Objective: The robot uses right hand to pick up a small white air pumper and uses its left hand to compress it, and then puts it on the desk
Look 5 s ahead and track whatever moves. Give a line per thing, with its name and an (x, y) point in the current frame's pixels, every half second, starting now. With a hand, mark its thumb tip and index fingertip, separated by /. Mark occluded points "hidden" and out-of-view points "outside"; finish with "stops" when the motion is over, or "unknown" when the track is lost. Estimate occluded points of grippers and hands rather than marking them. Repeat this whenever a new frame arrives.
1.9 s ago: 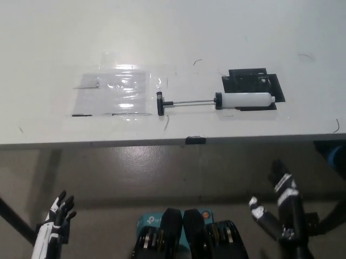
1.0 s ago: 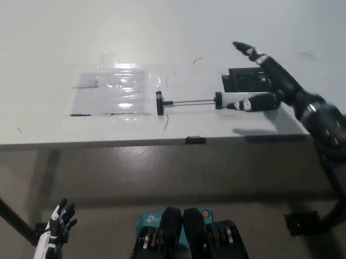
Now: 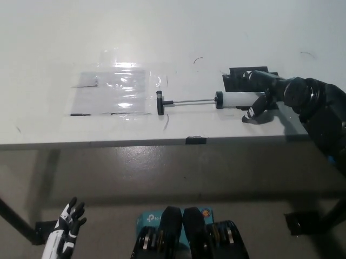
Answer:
small white air pump with black handle: (223, 101) (223, 101) (223, 92) (226, 81) (230, 74) (230, 71) (222, 34) (228, 34) (213, 73) (209, 117) (214, 144)
left robot hand: (77, 222) (86, 209) (85, 205) (80, 201) (74, 201) (74, 204) (75, 205) (65, 190) (33, 139) (43, 81) (73, 72)
right robot hand: (243, 120)/(238, 76) (243, 118)/(232, 74) (240, 110)/(236, 73) (240, 104)/(240, 72) (242, 103)/(245, 72) (246, 99)/(248, 65) (243, 57)/(237, 25) (252, 58)/(245, 26) (241, 107)/(229, 75) (240, 138)/(223, 116) (246, 157)/(225, 145)

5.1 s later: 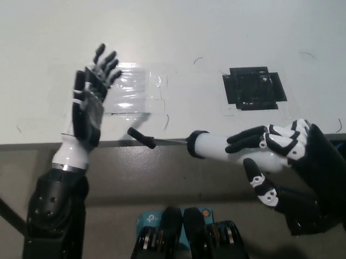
small white air pump with black handle: (215, 148) (223, 160) (243, 168) (250, 165) (256, 149) (258, 133) (260, 128) (249, 125) (254, 119) (258, 116) (266, 122)
left robot hand: (81, 72) (104, 78) (104, 91) (104, 112) (105, 123) (115, 134) (118, 130) (100, 119) (100, 118) (109, 118) (138, 125)
right robot hand: (248, 160)/(227, 150) (261, 164)/(240, 160) (279, 154)/(254, 158) (283, 139)/(253, 133) (304, 111)/(272, 97) (316, 93)/(281, 87) (314, 81)/(282, 67) (304, 78)/(273, 65) (318, 71)/(292, 45) (325, 66)/(301, 38) (335, 69)/(305, 46)

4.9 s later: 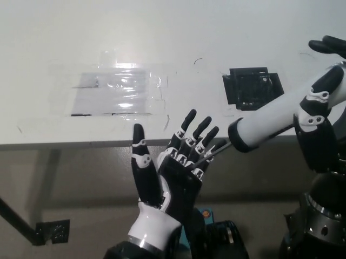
small white air pump with black handle: (268, 121) (258, 122) (251, 127) (247, 129) (244, 126) (296, 84) (287, 10) (253, 42) (234, 84) (210, 85) (205, 80)
left robot hand: (138, 125) (137, 124) (143, 110) (148, 101) (144, 100) (72, 116) (51, 143) (59, 150) (65, 149) stops
right robot hand: (339, 67)/(310, 44) (317, 77)/(287, 53) (310, 84)/(272, 71) (307, 89)/(264, 78) (303, 86)/(262, 78) (340, 72)/(338, 32) (323, 0)/(335, 0) (267, 16)/(283, 8) (243, 54)/(250, 48) (238, 73)/(272, 44) (236, 33)/(285, 0)

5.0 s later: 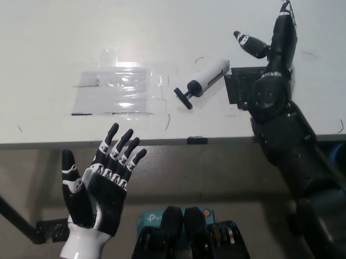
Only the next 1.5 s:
left robot hand: (67, 151) (71, 160) (70, 172) (67, 181)
right robot hand: (236, 33)/(285, 0) (251, 122)/(299, 85) (254, 185)/(299, 141) (245, 199)/(287, 149)

